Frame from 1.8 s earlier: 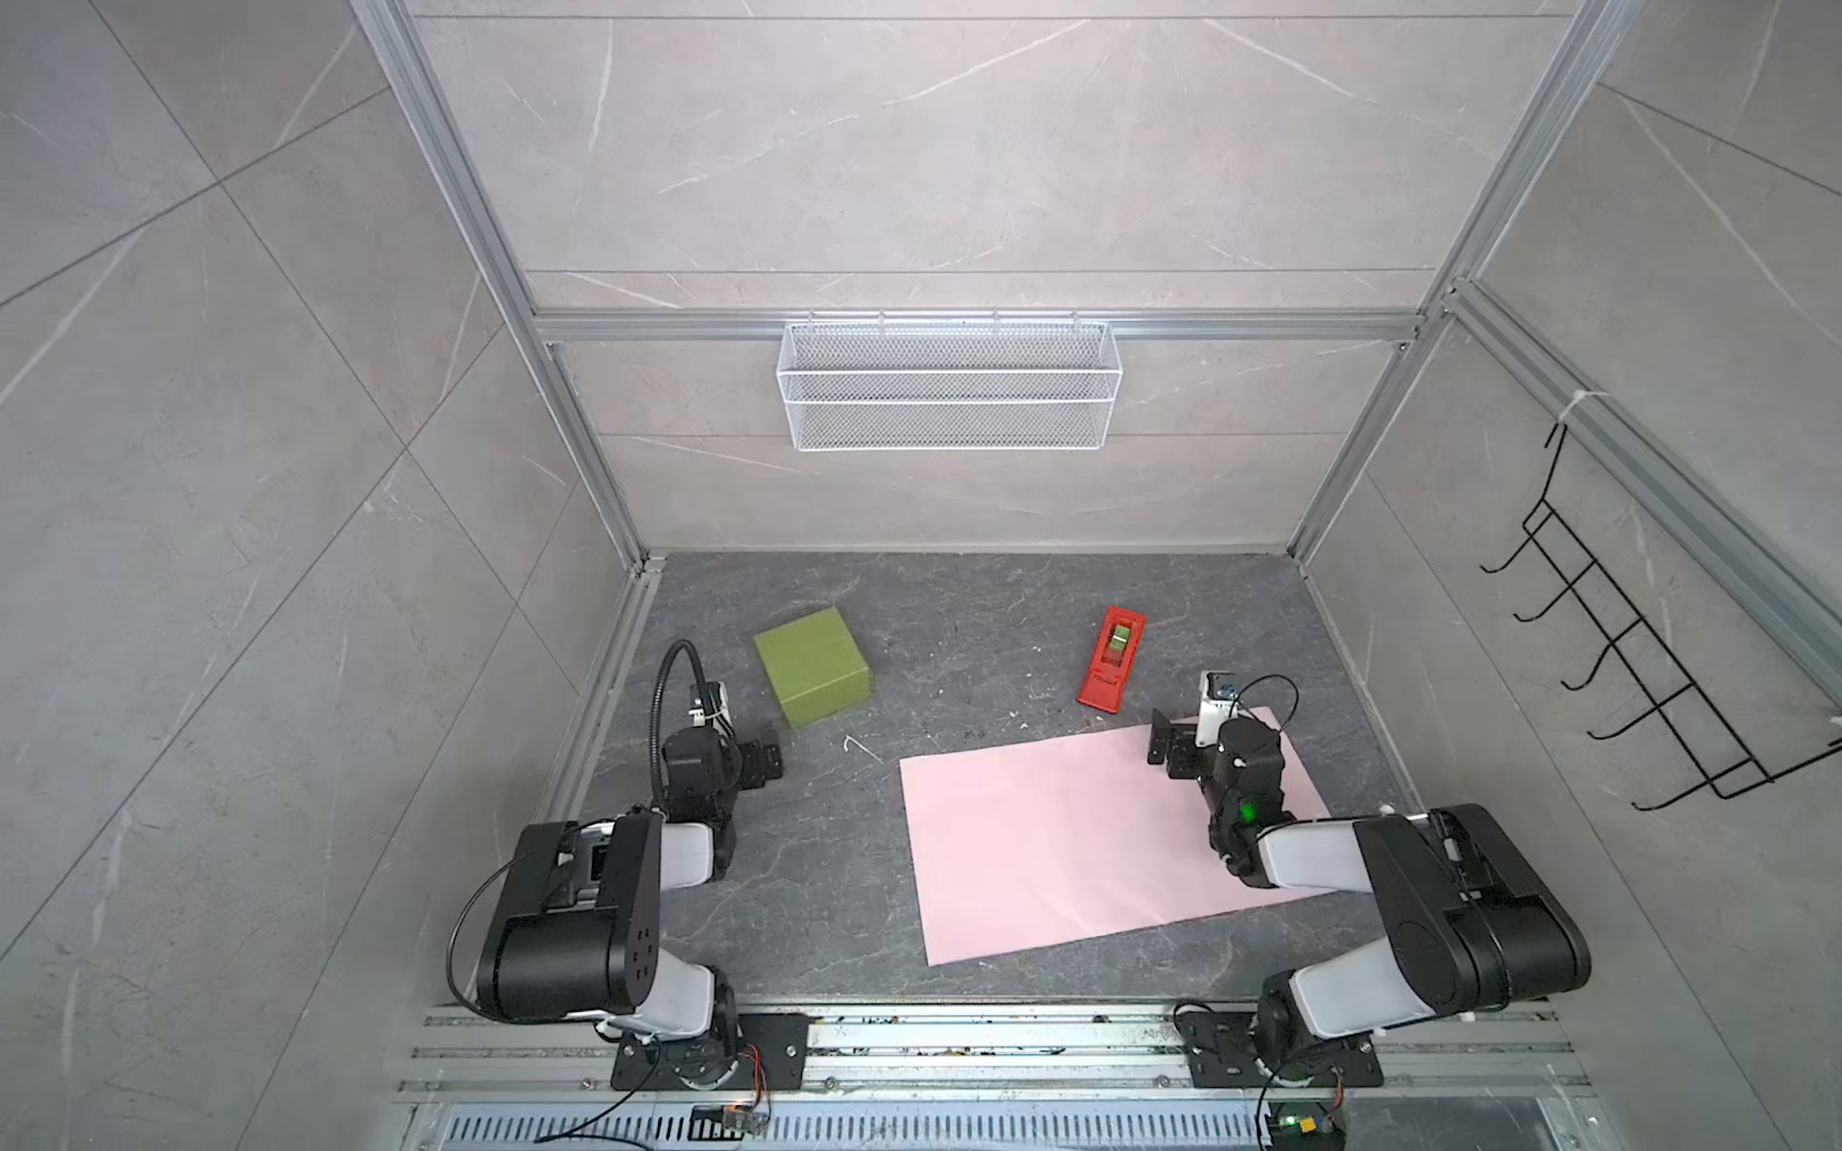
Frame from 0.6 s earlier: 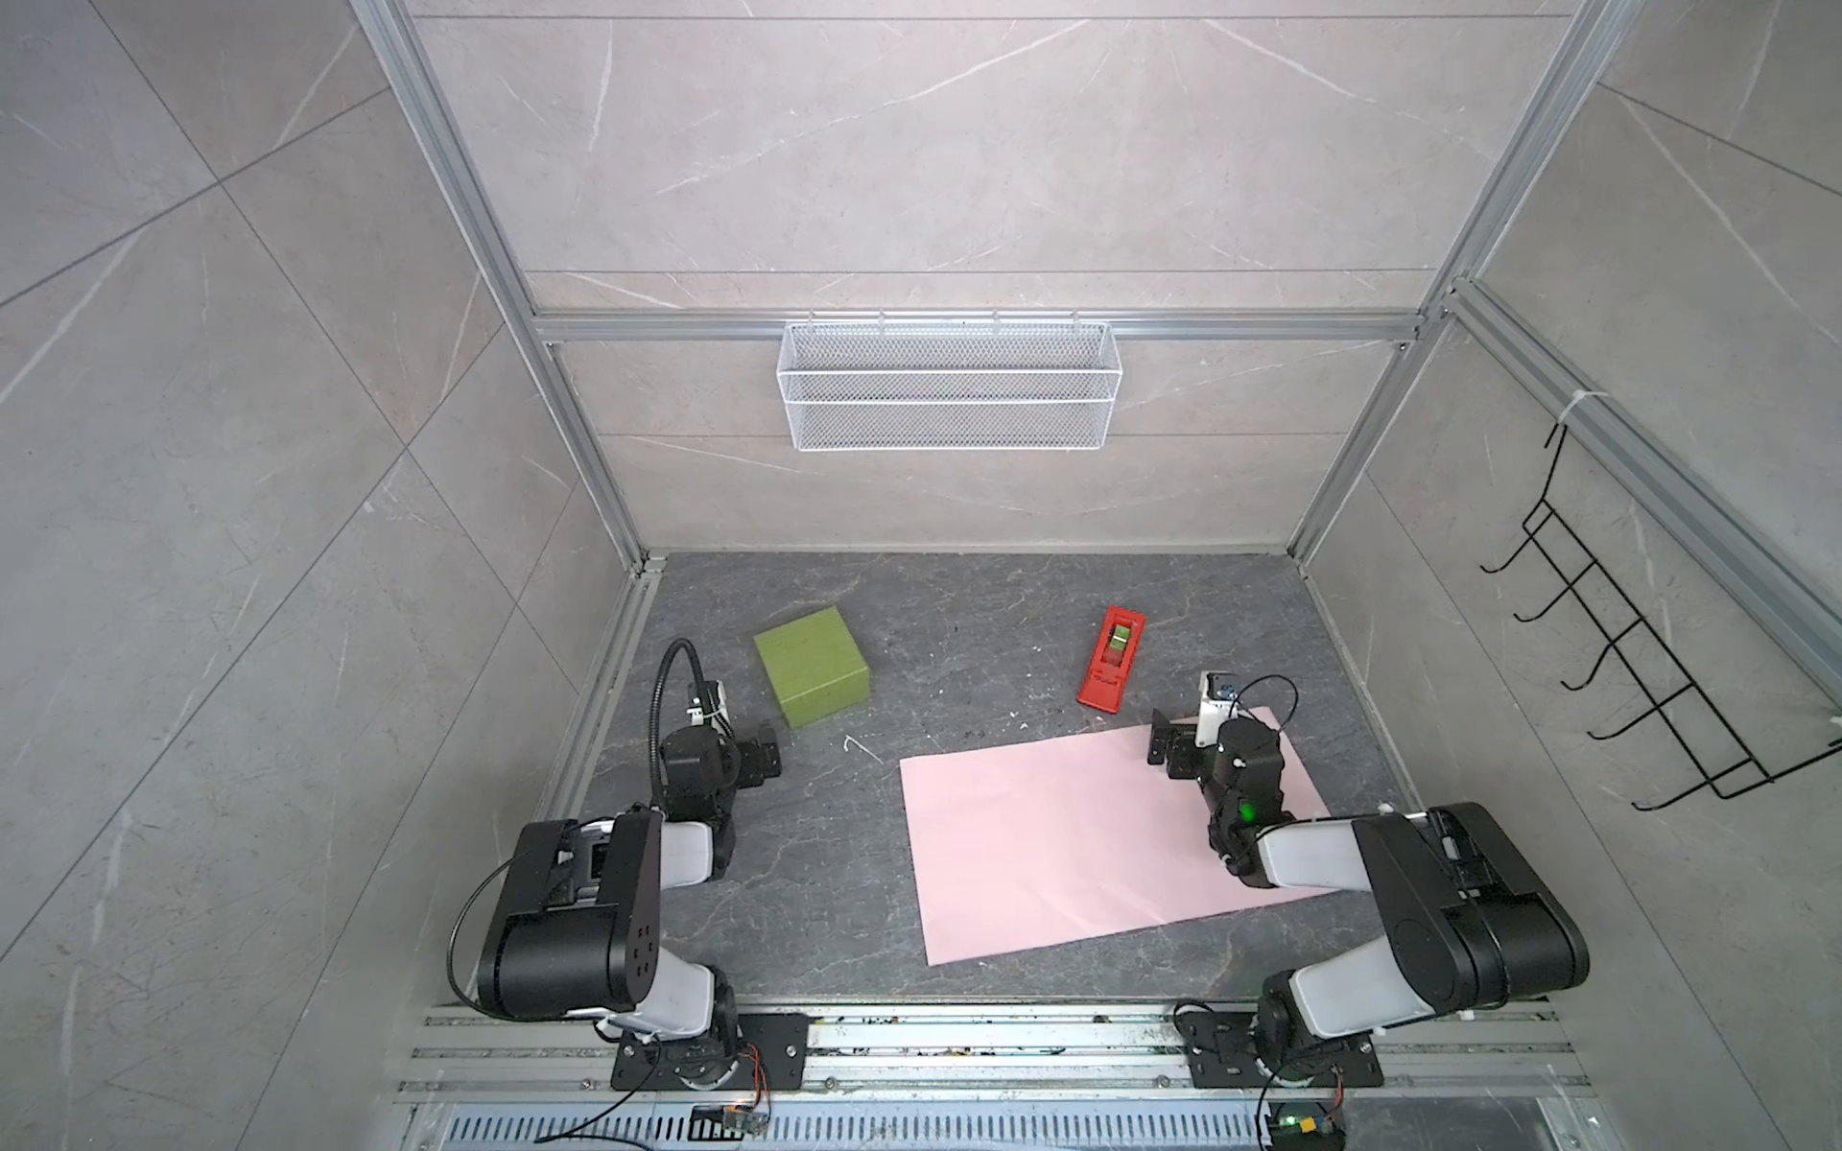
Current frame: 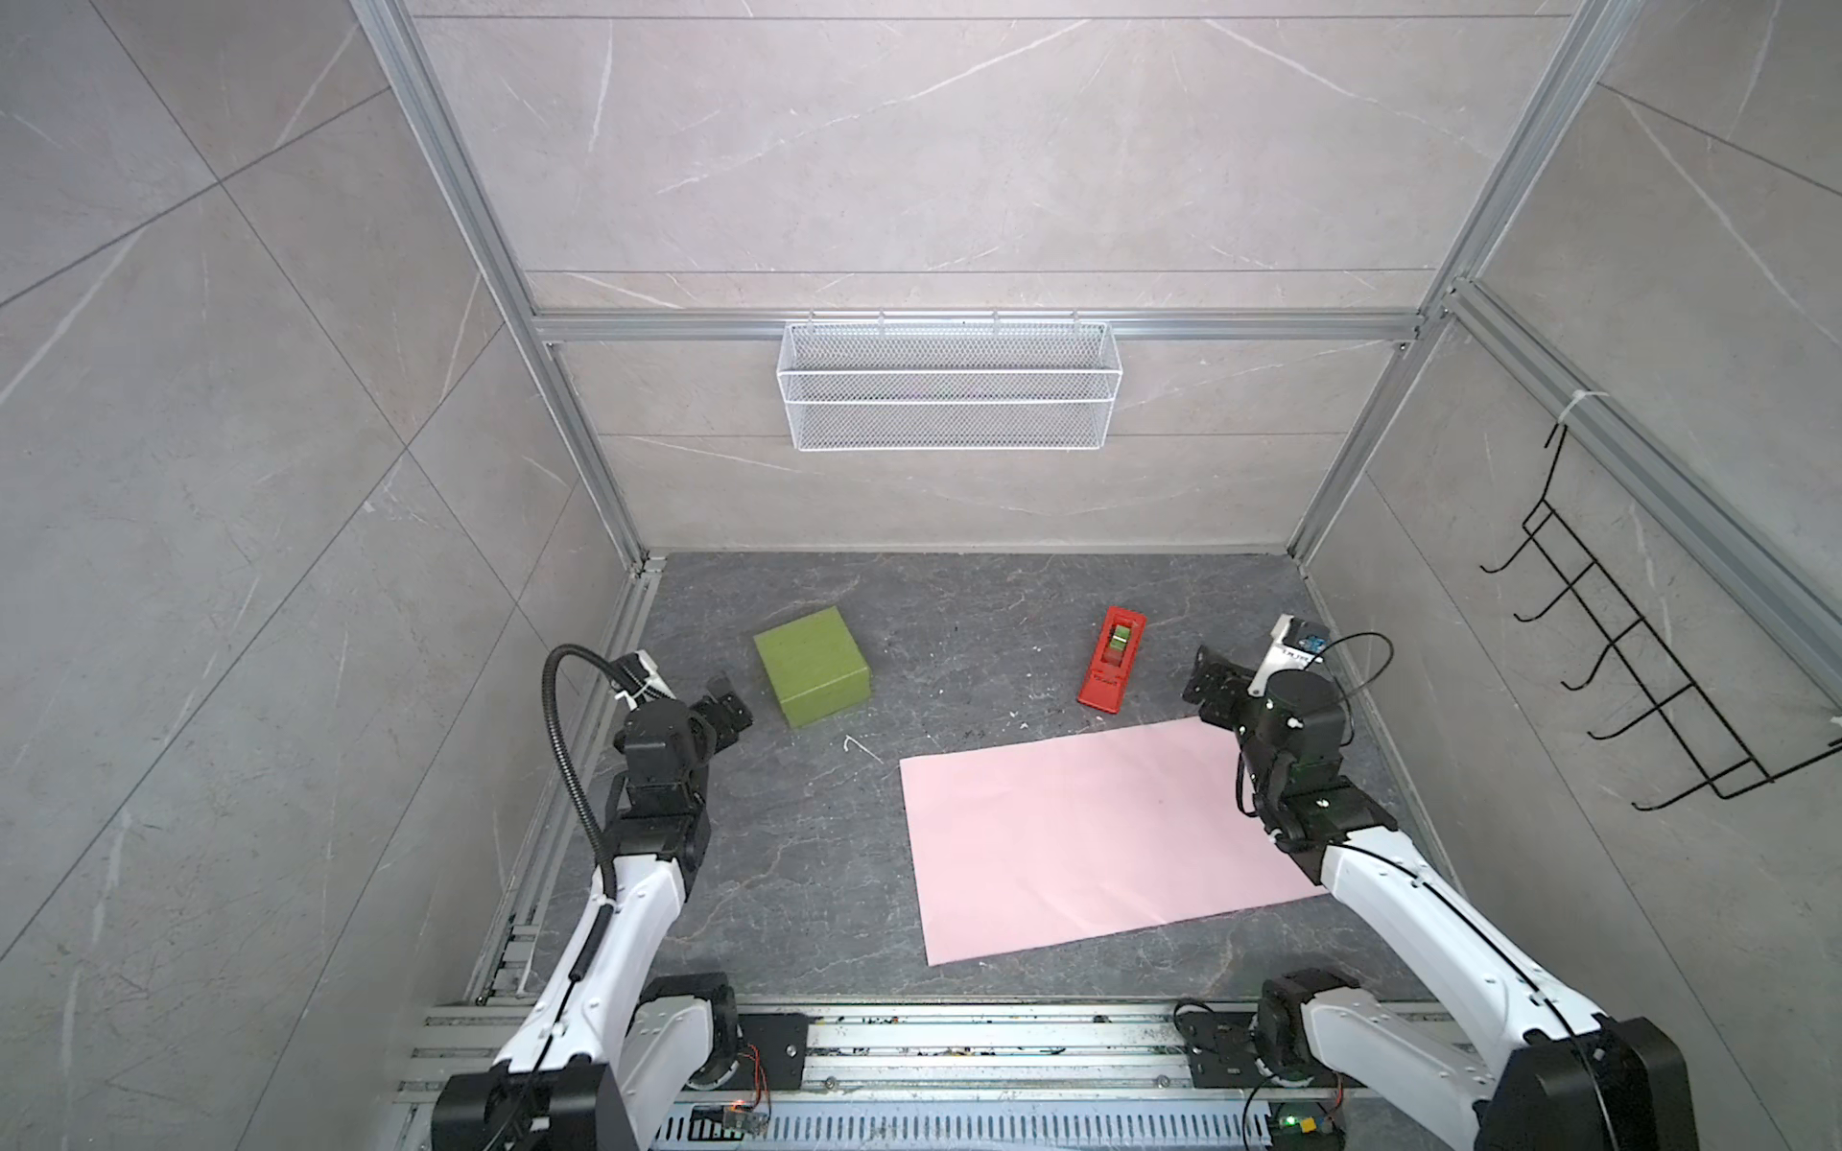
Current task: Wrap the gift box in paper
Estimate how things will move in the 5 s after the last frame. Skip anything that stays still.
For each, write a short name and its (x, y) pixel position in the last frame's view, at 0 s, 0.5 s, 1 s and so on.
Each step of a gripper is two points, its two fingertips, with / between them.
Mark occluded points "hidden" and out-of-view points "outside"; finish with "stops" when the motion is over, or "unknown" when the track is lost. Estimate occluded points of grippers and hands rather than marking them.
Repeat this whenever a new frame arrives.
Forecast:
green gift box: (815, 665) (815, 665) (815, 665) (815, 665) (815, 665) (815, 665) (815, 665) (815, 665) (815, 665) (830, 660) (856, 651)
pink and purple wrapping paper: (1105, 832) (1105, 832) (1105, 832) (1105, 832) (1091, 830) (1068, 829) (1045, 827) (1026, 828) (1014, 829) stops
left gripper: (751, 719)/(734, 693) (936, 793)/(935, 749) (1021, 830)/(1028, 780) (1014, 833)/(1022, 784) (989, 826)/(996, 777) (963, 816)/(967, 767) (937, 807)/(938, 758) (918, 808)/(918, 759) (905, 798)/(904, 749) (887, 746)/(881, 702) (864, 676)/(852, 641)
right gripper: (1186, 696)/(1200, 650) (1132, 768)/(1141, 720) (1125, 795)/(1134, 748) (1129, 803)/(1144, 759) (1116, 806)/(1133, 763) (1101, 801)/(1118, 759) (1085, 796)/(1103, 755) (1069, 818)/(1088, 775) (1053, 814)/(1070, 768) (1049, 790)/(1064, 746) (1052, 775)/(1067, 733)

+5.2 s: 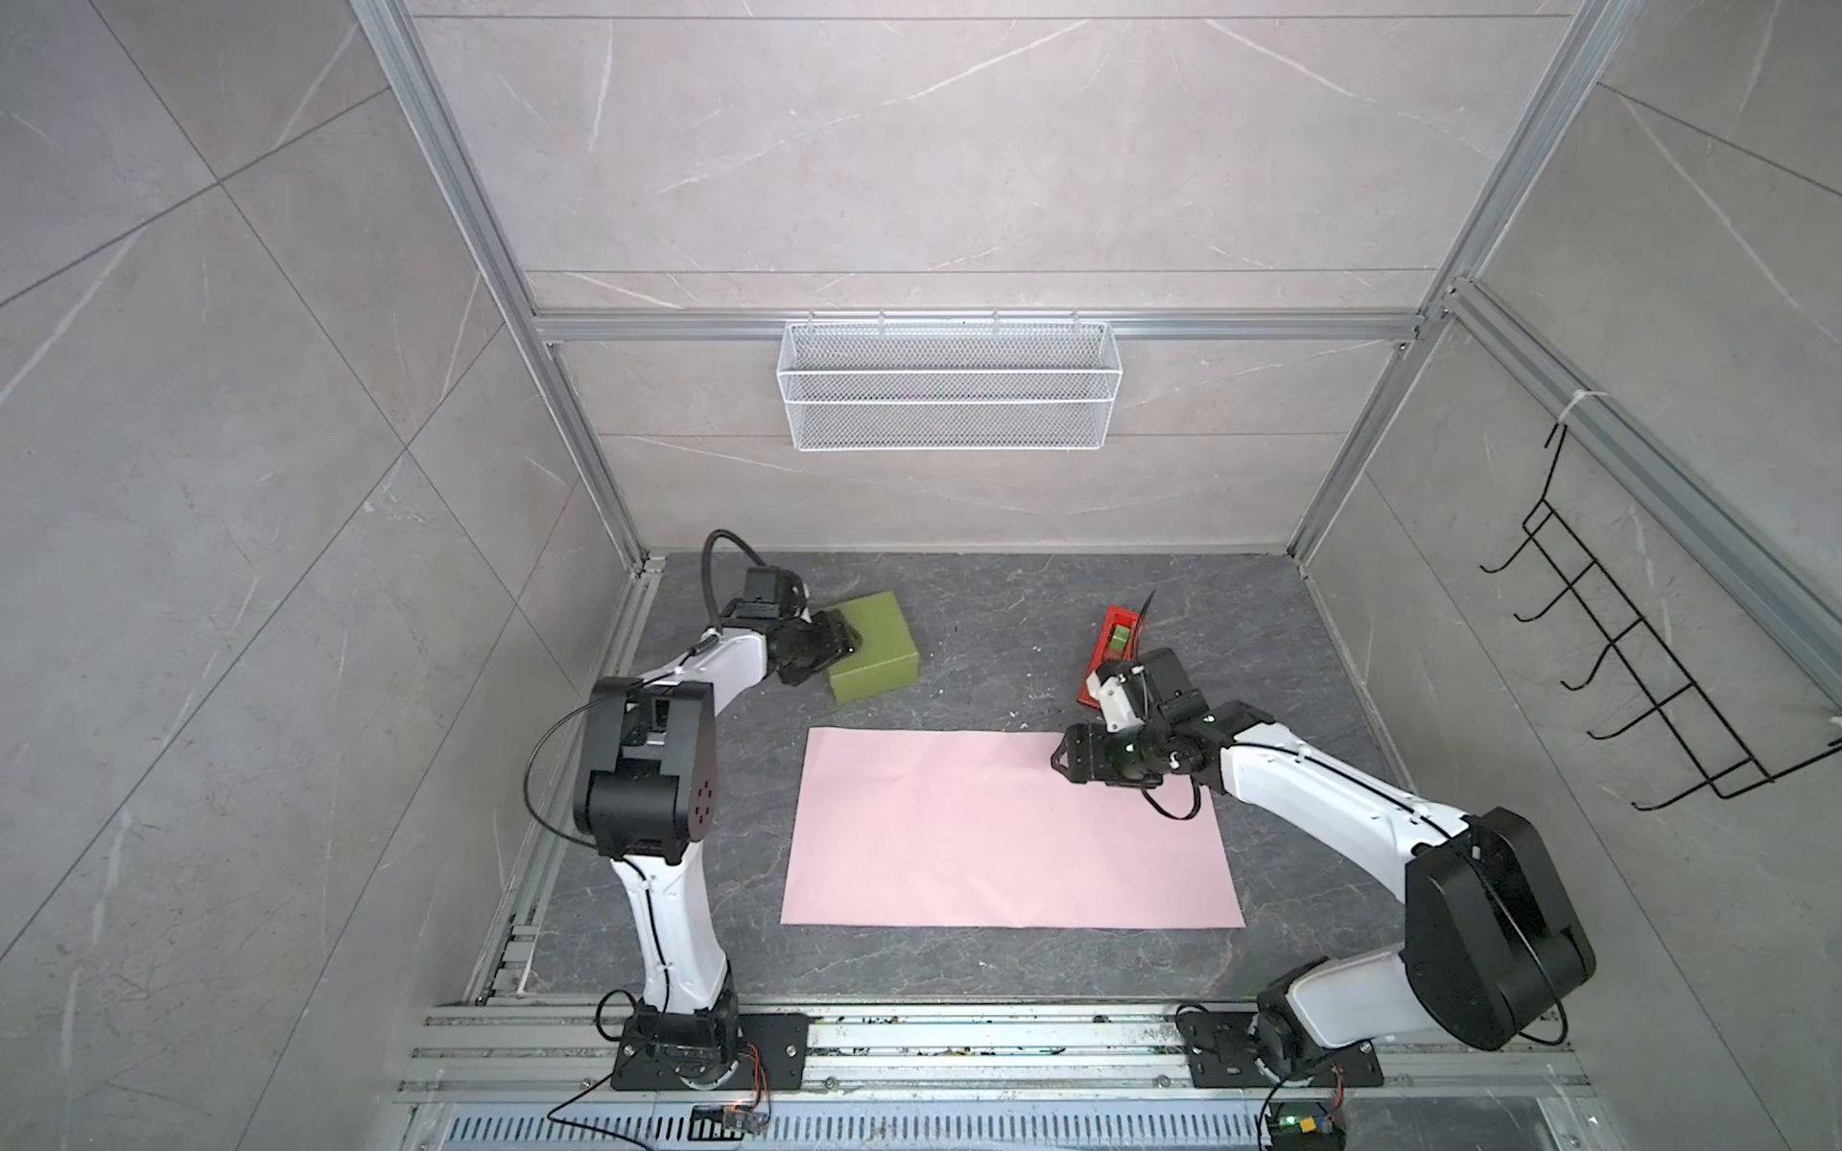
green gift box: (866, 647) (933, 662) (999, 676) (1010, 689) (1019, 722) (1021, 814) stops
left gripper: (855, 647)/(840, 616) (907, 662)/(898, 630) (958, 676)/(956, 645) (979, 687)/(975, 654) (999, 720)/(992, 684) (1010, 814)/(999, 774) (1010, 814)/(999, 774) (1011, 814)/(1001, 774) (1013, 811)/(1002, 769) (1013, 802)/(1004, 758) (1013, 794)/(1006, 746)
right gripper: (1053, 768)/(1068, 728) (1032, 714)/(1046, 676) (1010, 659)/(1025, 624) (1021, 681)/(1041, 647) (1030, 722)/(1053, 687) (1027, 814)/(1050, 773) (1024, 811)/(1047, 771) (1021, 809)/(1044, 770) (1026, 806)/(1049, 765) (1046, 799)/(1067, 758) (1065, 792)/(1086, 750)

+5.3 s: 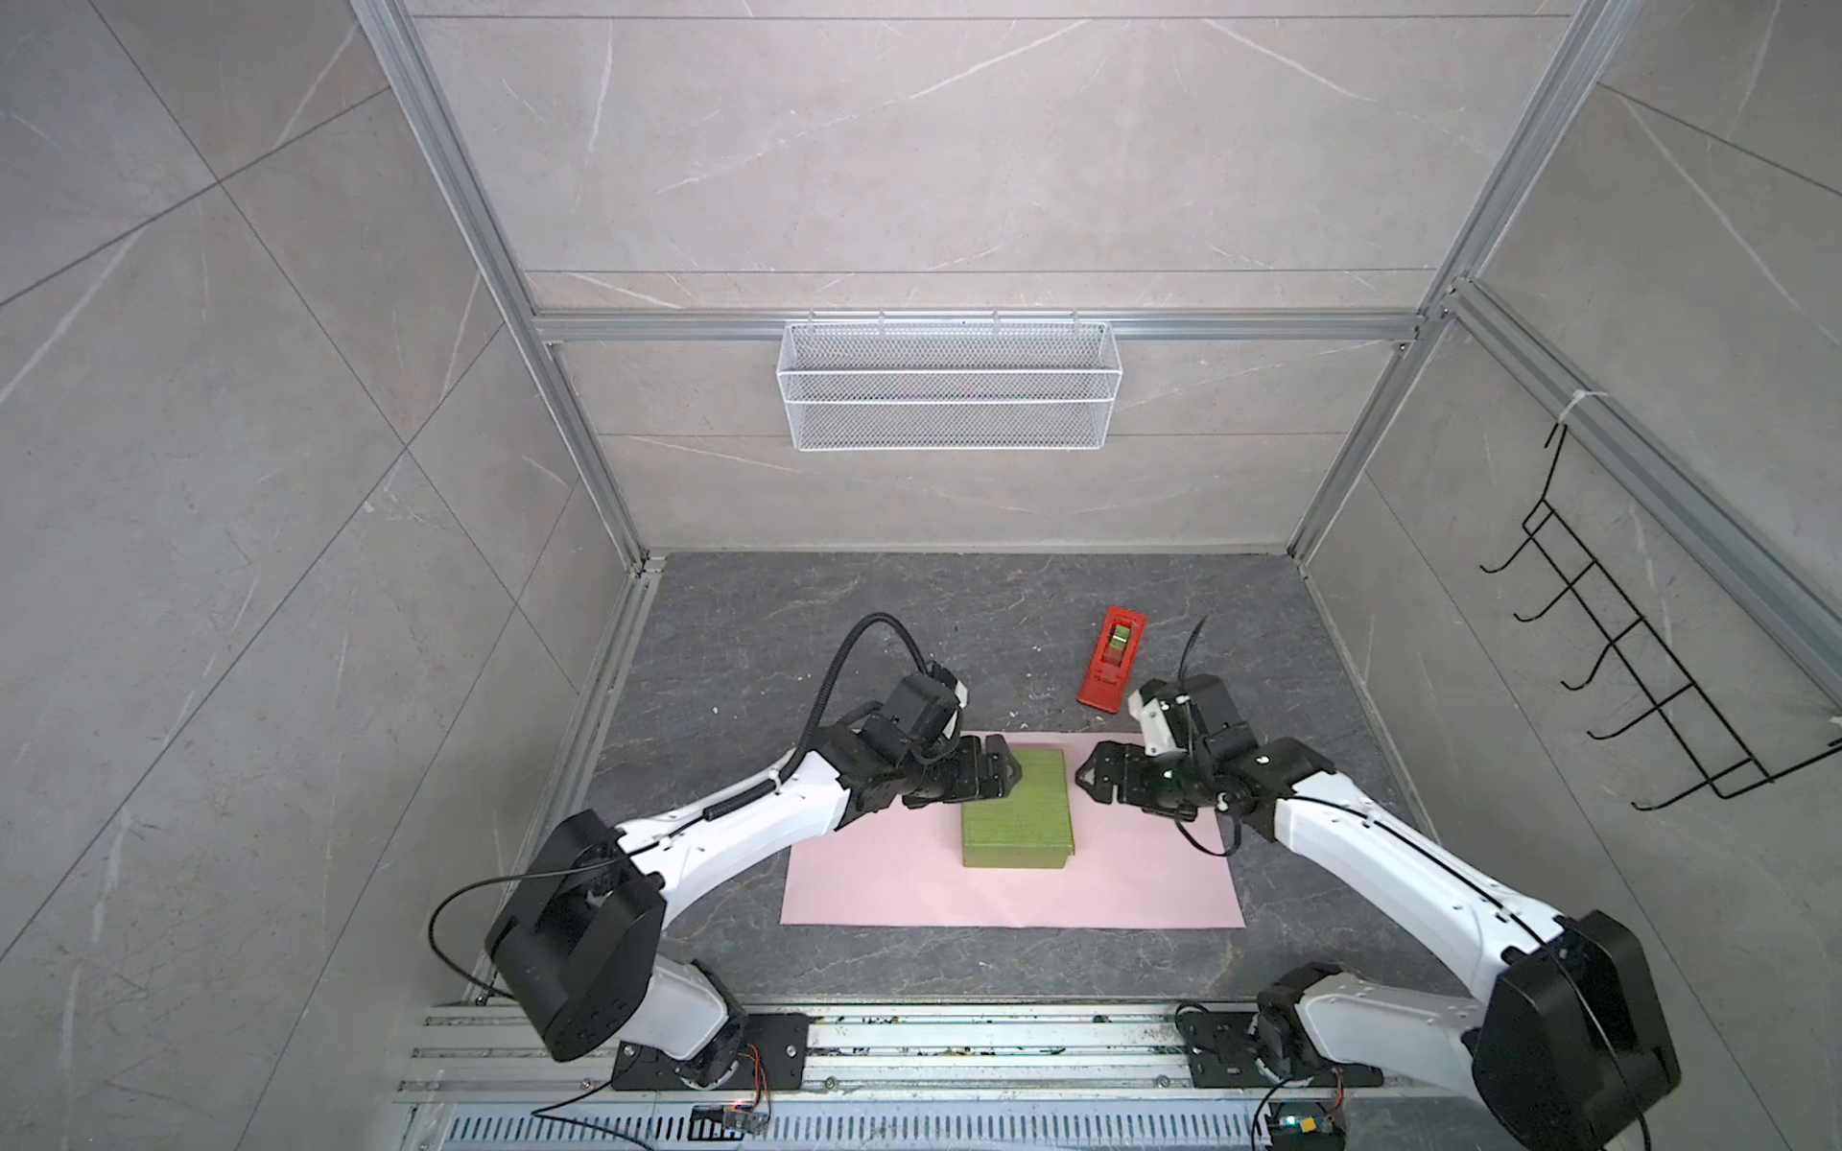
right gripper: (1076, 788)/(1097, 745) (1148, 817)/(1171, 772) (1174, 844)/(1200, 802) (1166, 849)/(1195, 807) (1170, 855)/(1197, 813) (1167, 861)/(1196, 821) (1161, 848)/(1190, 808) (1148, 833)/(1173, 794) (1139, 826)/(1162, 792) (1161, 836)/(1181, 811) (1184, 850)/(1200, 823)

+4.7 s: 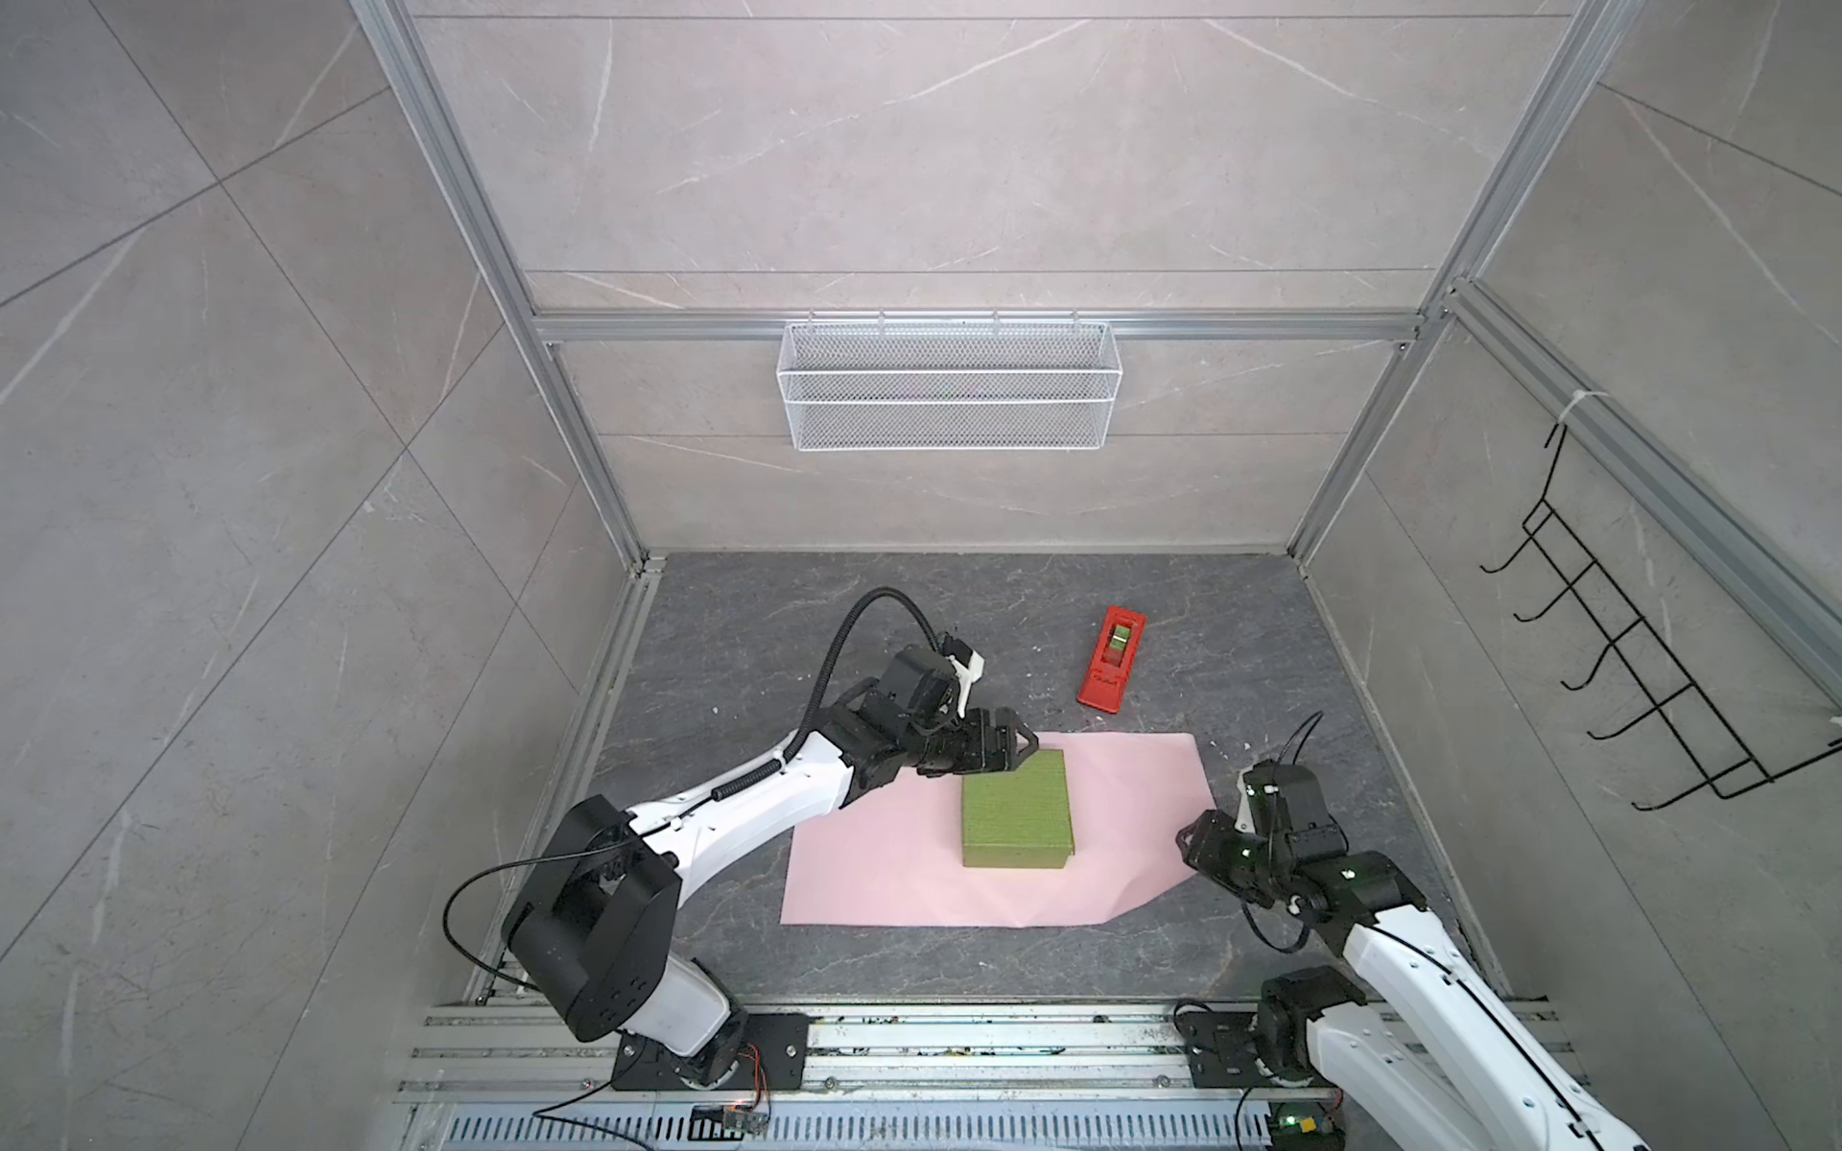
pink and purple wrapping paper: (999, 826) (999, 826) (978, 826) (956, 823) (947, 823) stops
left gripper: (1030, 757)/(1025, 722) (1030, 757)/(1022, 722) (1039, 731)/(1022, 699) (1033, 742)/(1025, 702) (1033, 760)/(1022, 722) (1027, 765)/(1013, 728) (1010, 771)/(993, 734) (999, 771)/(981, 737) (993, 775)/(975, 741) stops
right gripper: (1177, 843)/(1194, 823) (1189, 855)/(1203, 823) (1151, 823)/(1148, 791) (1088, 849)/(1076, 817) (1042, 860)/(1033, 826) (1030, 860)/(1019, 829) (1062, 803)/(1056, 760) (1045, 794)/(1050, 751) (1035, 794)/(1044, 753) stops

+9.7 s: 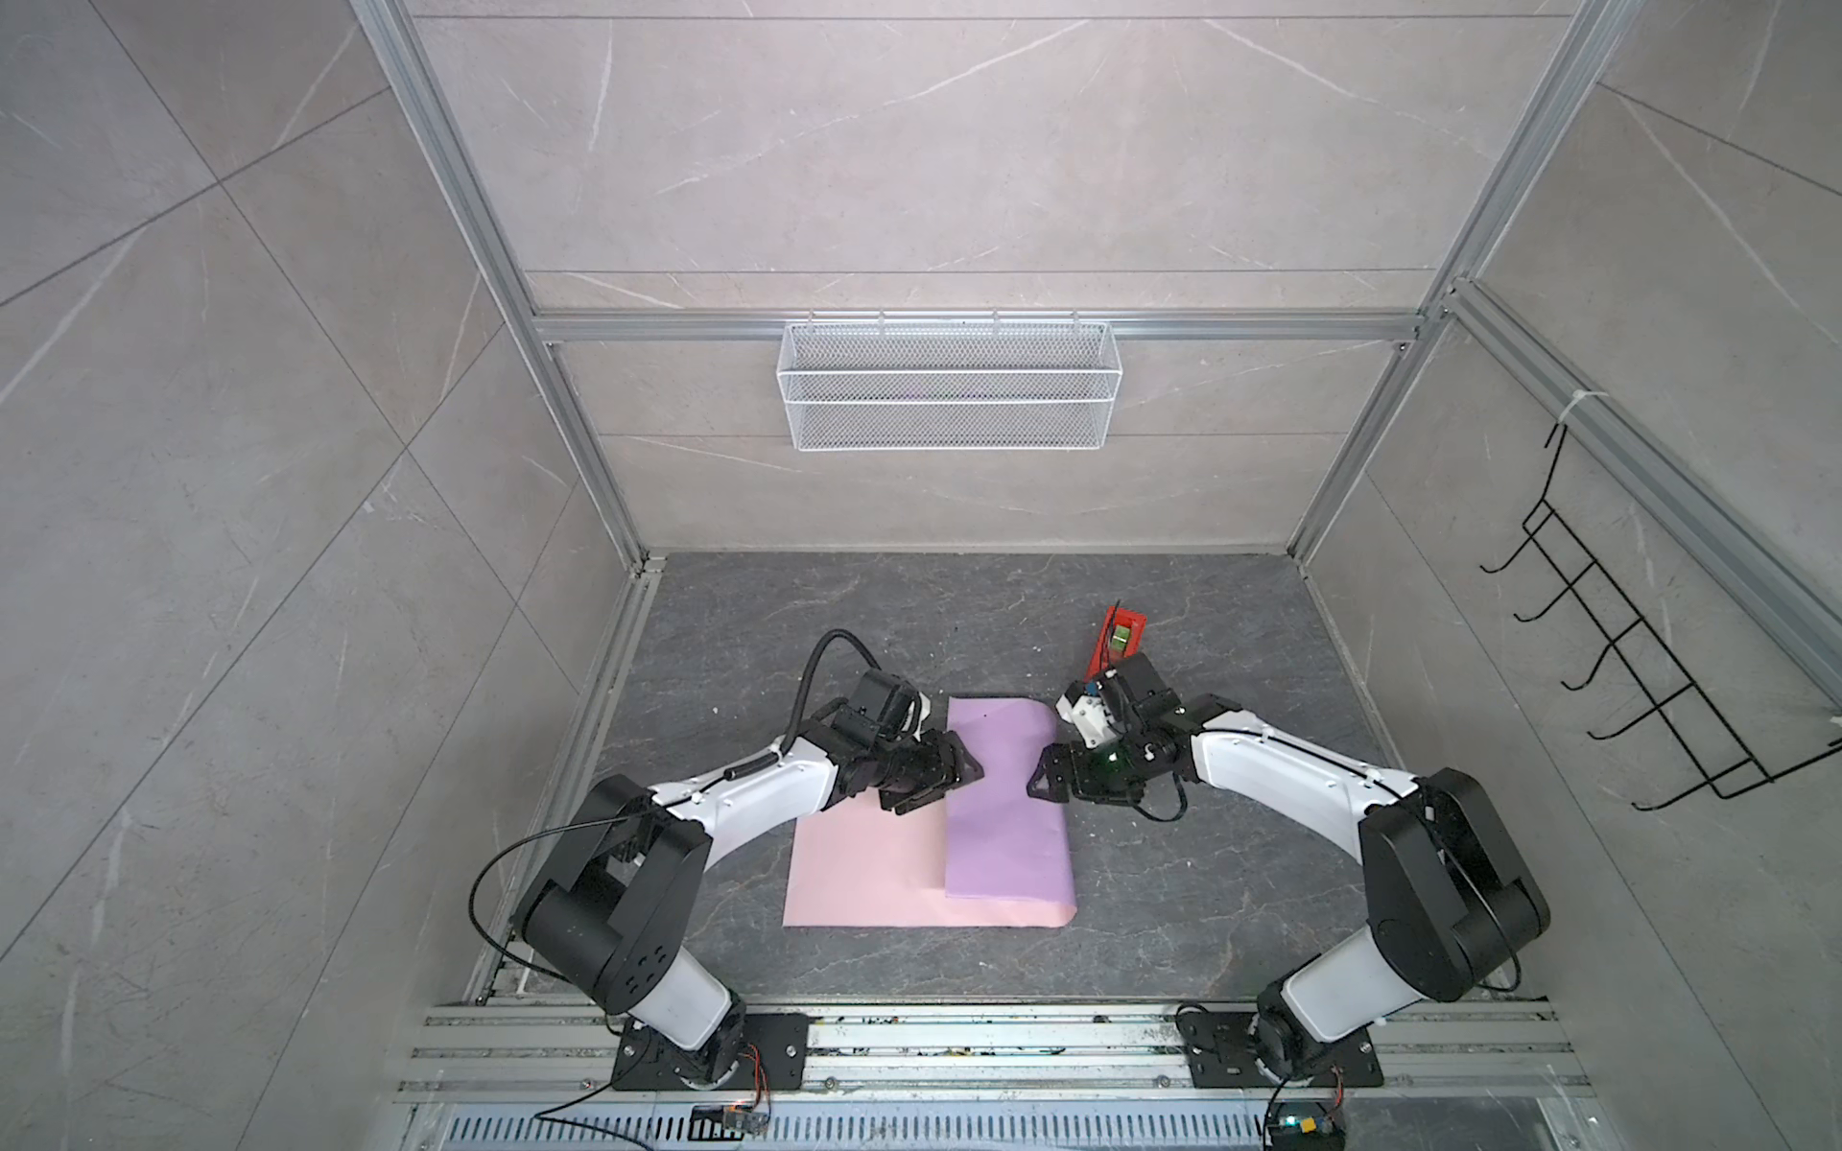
left gripper: (984, 774)/(956, 740) (980, 776)/(951, 741) (975, 777)/(947, 742) (970, 777)/(941, 742) (969, 777)/(943, 742) (983, 777)/(956, 742) (986, 787)/(958, 748) (983, 791)/(954, 751) (980, 791)/(952, 751) (960, 790)/(933, 750) (888, 786)/(868, 748)

